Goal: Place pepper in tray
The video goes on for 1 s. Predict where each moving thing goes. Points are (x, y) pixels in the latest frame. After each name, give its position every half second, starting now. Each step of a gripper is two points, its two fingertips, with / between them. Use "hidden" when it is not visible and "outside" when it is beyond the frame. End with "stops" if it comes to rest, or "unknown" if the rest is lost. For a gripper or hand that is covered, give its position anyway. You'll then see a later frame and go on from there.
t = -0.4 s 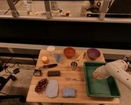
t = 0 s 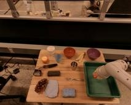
red pepper: (95, 75) (95, 76) (94, 78)
robot's right gripper: (96, 76)/(93, 72) (99, 79)/(90, 70) (100, 80)/(90, 69)

